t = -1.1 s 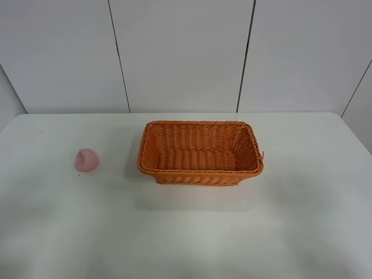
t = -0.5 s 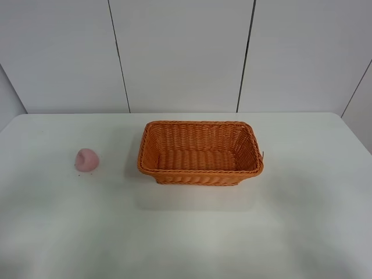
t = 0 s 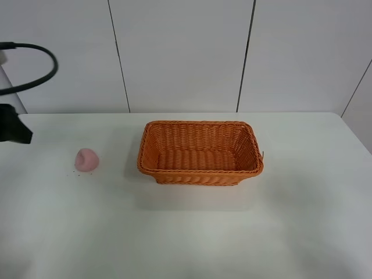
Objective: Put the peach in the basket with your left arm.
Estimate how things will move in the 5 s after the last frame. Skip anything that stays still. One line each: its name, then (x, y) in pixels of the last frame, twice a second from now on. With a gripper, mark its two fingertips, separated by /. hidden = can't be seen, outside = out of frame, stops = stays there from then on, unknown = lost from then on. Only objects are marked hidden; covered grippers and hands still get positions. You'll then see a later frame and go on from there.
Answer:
pink peach: (87, 160) (87, 160) (87, 160) (83, 139) (80, 119) (94, 107) (169, 130) (192, 155) (187, 157) stops
left black gripper: outside (54, 141)/(86, 140) (69, 152)/(98, 151) (74, 134)/(89, 131) (78, 117)/(81, 112) (99, 107)/(91, 100) (174, 131)/(168, 123) (194, 150)/(193, 144) (175, 110)/(201, 116) (108, 105)/(137, 108) (69, 111)/(100, 110)

